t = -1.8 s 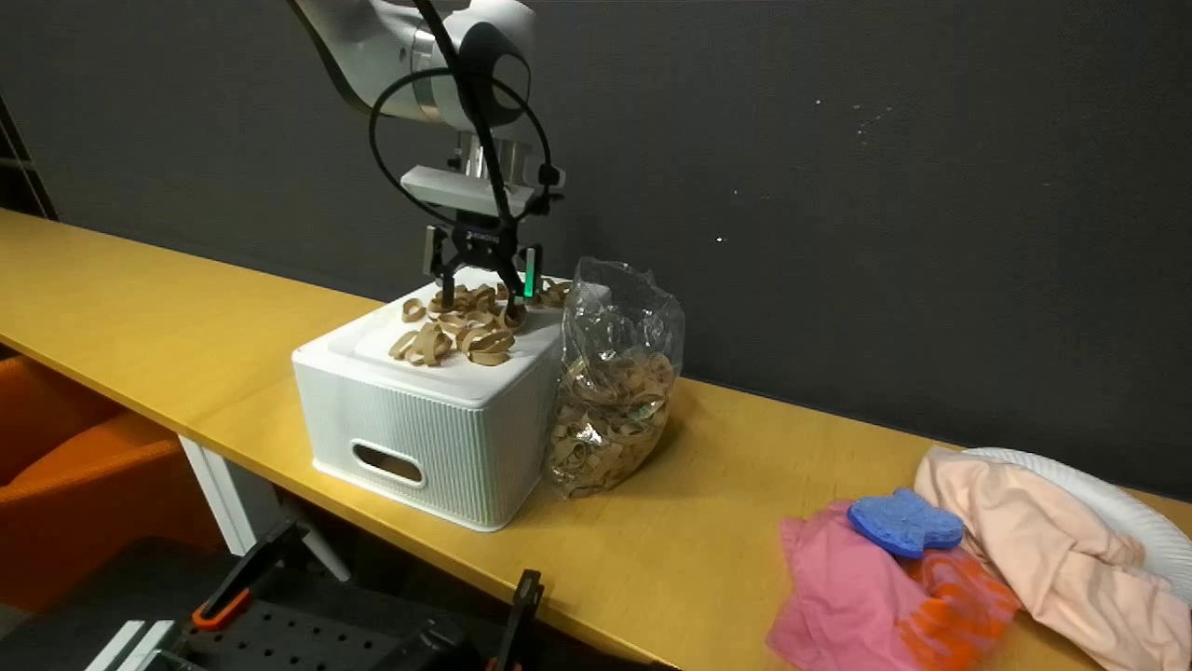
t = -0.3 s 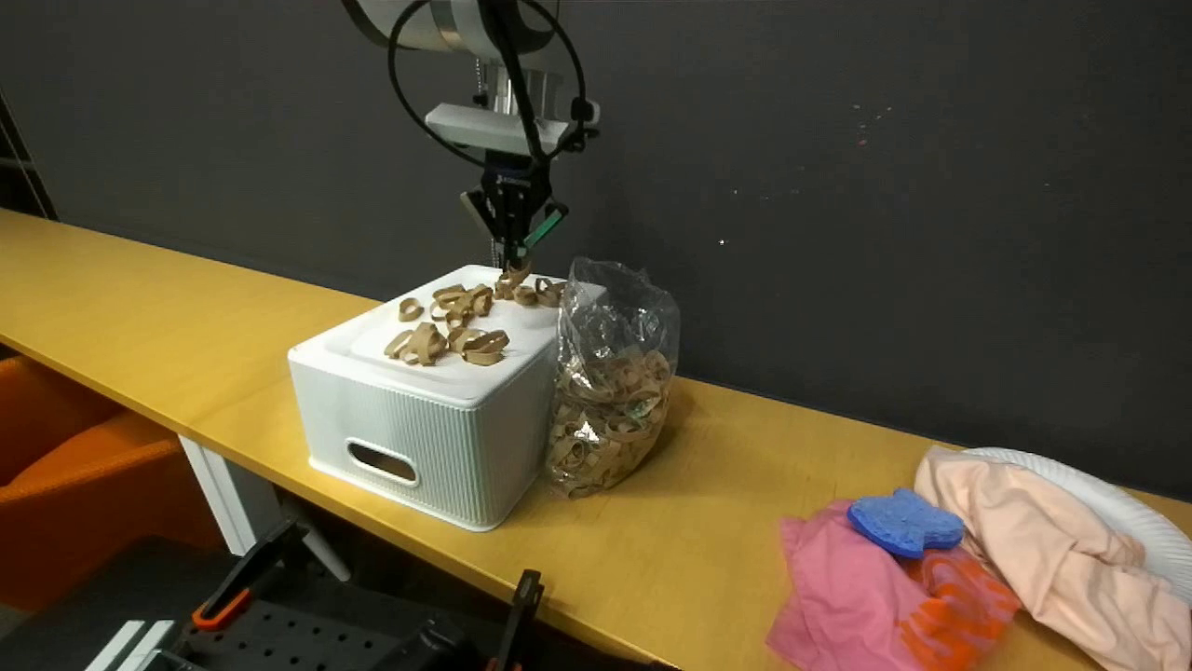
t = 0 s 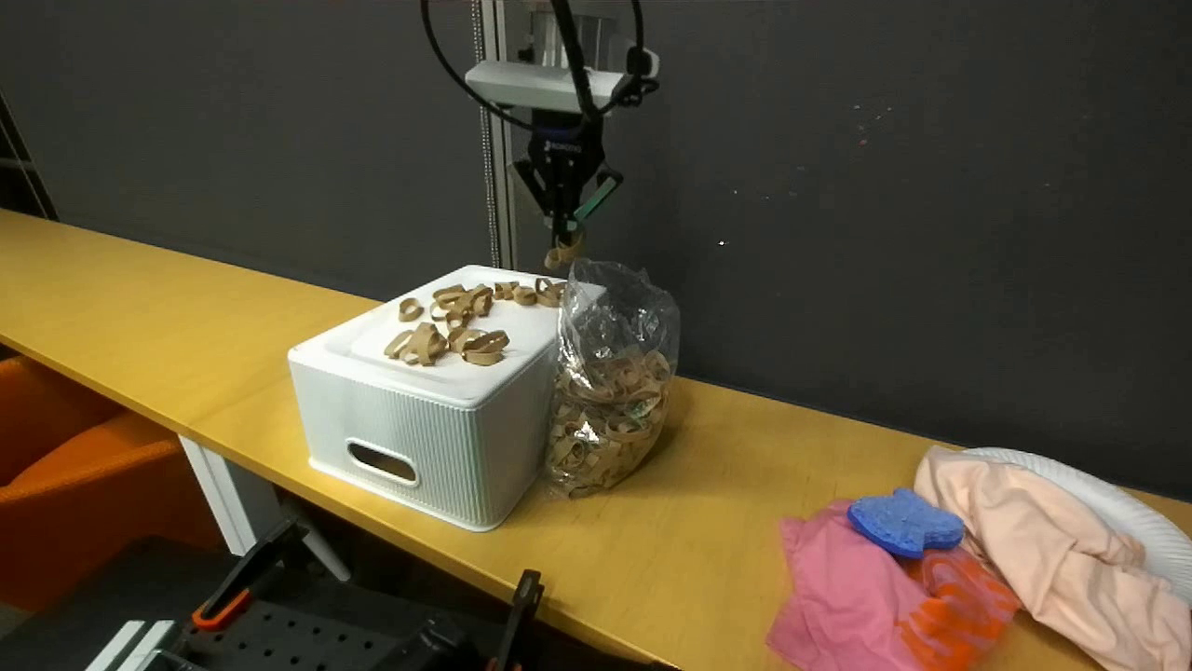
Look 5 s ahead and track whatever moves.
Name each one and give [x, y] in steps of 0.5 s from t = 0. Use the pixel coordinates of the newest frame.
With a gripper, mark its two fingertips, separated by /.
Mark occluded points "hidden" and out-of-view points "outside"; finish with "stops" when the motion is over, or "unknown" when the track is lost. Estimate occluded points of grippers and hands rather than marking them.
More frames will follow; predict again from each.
first bunch of tan rubber bands: [564, 252] [620, 267] [620, 281] [621, 294] [622, 307] [618, 329] [615, 351] [613, 365] stops
gripper: [564, 249]/[562, 249] [618, 266]/[615, 265] [614, 294]/[612, 293] [618, 282]/[615, 282] [617, 304]/[605, 301] [641, 281]/[589, 267] [620, 214]/[552, 201] [587, 244]/[523, 232] [581, 286]/[520, 277] [563, 286]/[505, 281] [557, 290]/[508, 286]

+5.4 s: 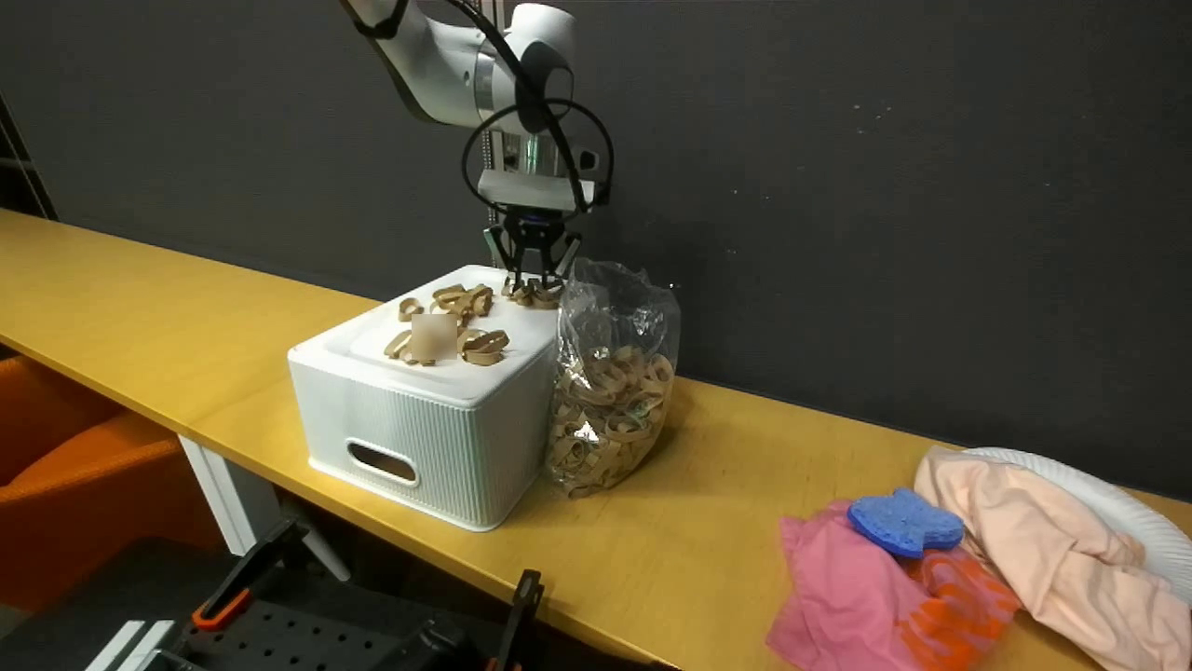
second bunch of tan rubber bands: [536, 295] [538, 268] [541, 241] [551, 222] [580, 238] [601, 274] [605, 286] [605, 294] [605, 303] [610, 331] [617, 362]
gripper: [543, 297]/[519, 294] [531, 292]/[527, 292] [539, 257]/[535, 256] [559, 217]/[554, 217] [588, 238]/[583, 237] [609, 283]/[603, 282] [613, 284]/[608, 283] [625, 290]/[620, 290] [618, 305]/[613, 304] [624, 292]/[585, 287] [619, 230]/[548, 225]

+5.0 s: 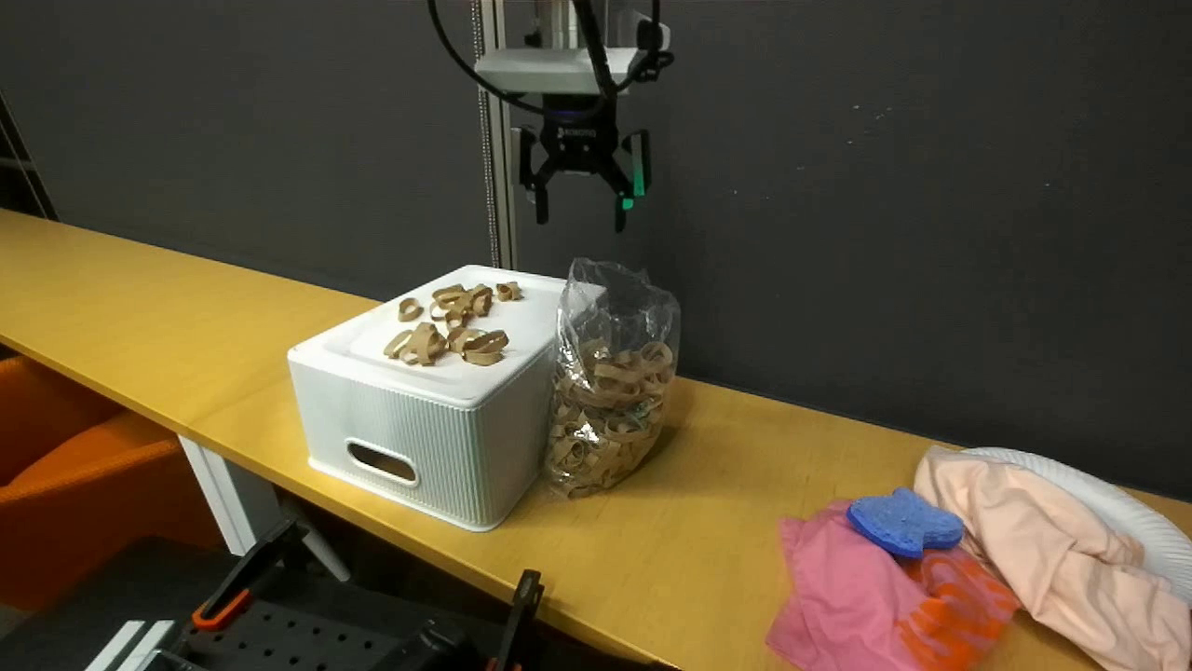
gripper: [619, 230]/[548, 225] [524, 235]/[456, 231] [534, 257]/[466, 259] [535, 272]/[470, 276] [526, 261]/[460, 265] [463, 294]/[391, 295] [456, 320]/[383, 321] [477, 332]/[405, 333] [493, 346]/[423, 346] [477, 354]/[434, 354] [448, 345]/[445, 345]

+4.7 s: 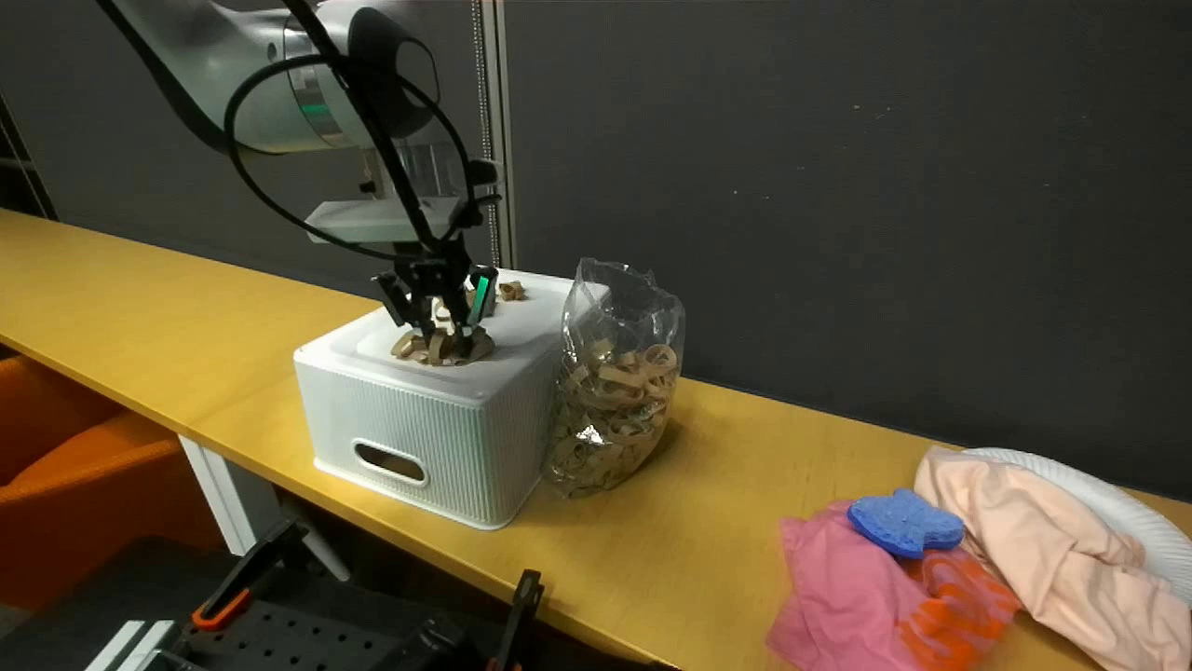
third bunch of tan rubber bands: [447, 347] [469, 311] [491, 276] [524, 247] [590, 263] [649, 288] [640, 299] [630, 311] [626, 343] [624, 356] [624, 356]
gripper: [466, 352]/[438, 352] [444, 336]/[441, 336] [453, 281]/[450, 281] [525, 248]/[522, 248] [589, 266]/[585, 266] [648, 285]/[645, 285] [645, 284]/[642, 284] [626, 318]/[623, 318] [623, 316]/[604, 315] [637, 288]/[579, 286] [542, 202]/[473, 206]

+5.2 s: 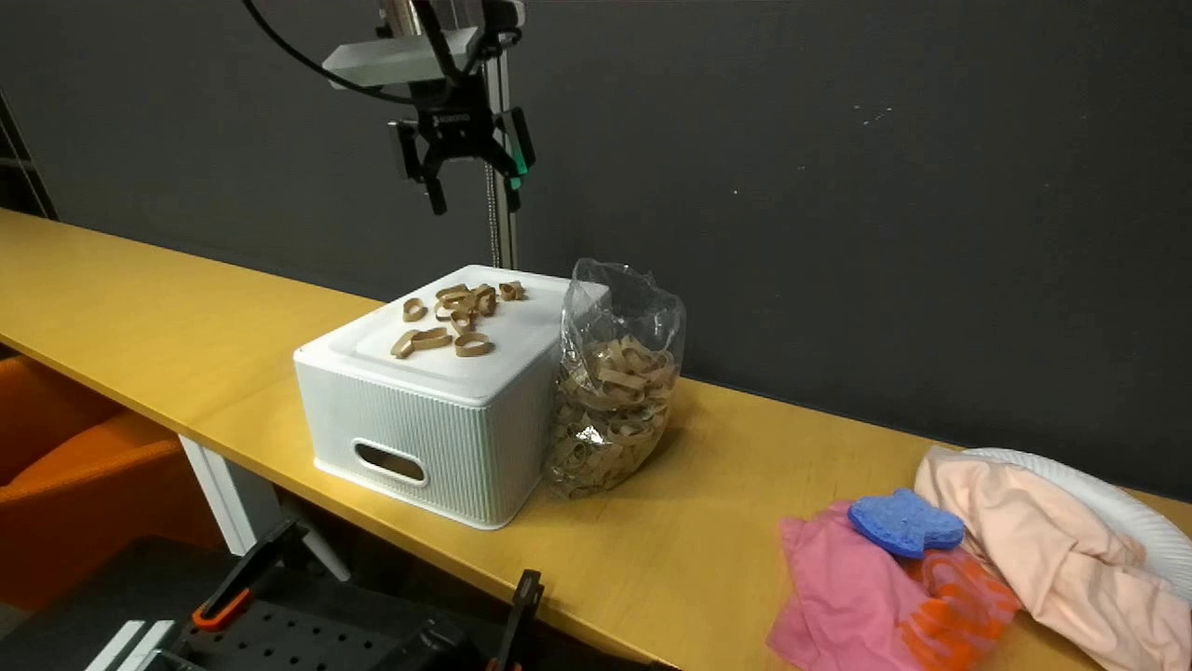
fourth bunch of tan rubber bands: [462, 309] [462, 309] [462, 309] [462, 310] [459, 311] [456, 303] [485, 266] [570, 249] [587, 268] [605, 286] [619, 275]
gripper: [515, 209]/[447, 213] [530, 275]/[468, 277] [502, 288]/[444, 290] [495, 294]/[436, 294] [477, 314]/[446, 314] [454, 311]/[451, 311] [496, 264]/[493, 264] [596, 245]/[592, 245] [604, 272]/[600, 272] [623, 290]/[620, 290] [638, 272]/[634, 272]

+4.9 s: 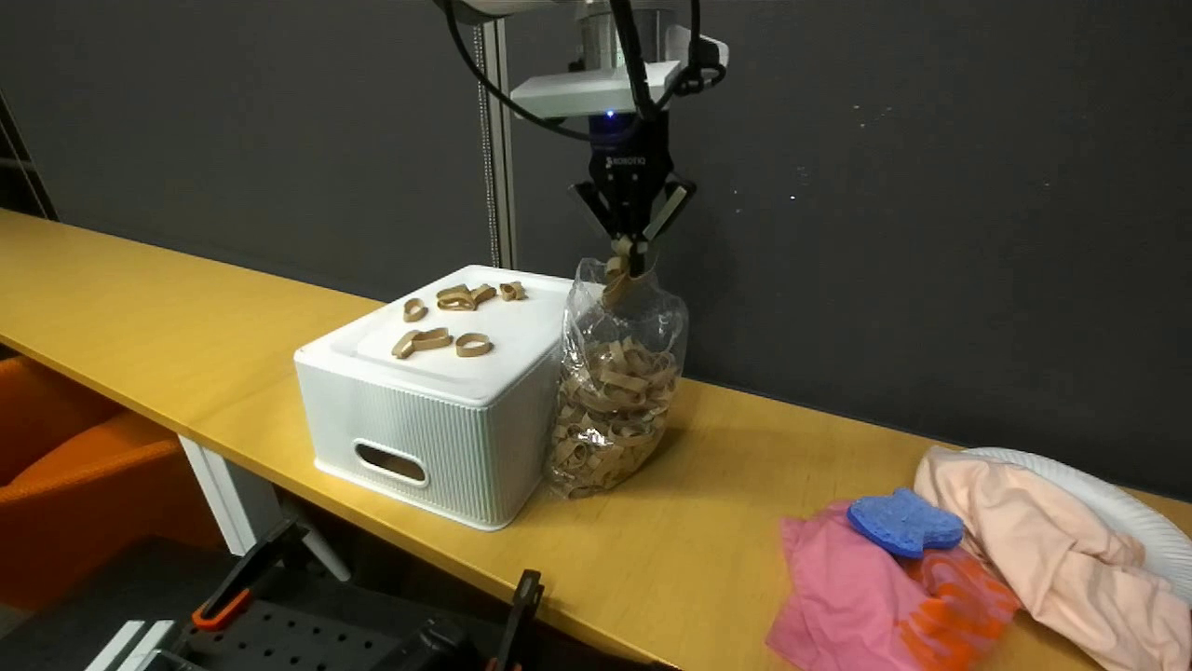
fourth bunch of tan rubber bands: [618, 272] [624, 297] [619, 344] stops
gripper: [636, 275]/[633, 274] [641, 304]/[638, 304] [656, 315]/[621, 310] [657, 247]/[585, 243] [537, 205]/[470, 204] [526, 249]/[464, 247] [497, 275]/[439, 274] [490, 286]/[430, 285] [493, 305]/[436, 303] [475, 312]/[450, 311] [459, 310]/[456, 310]

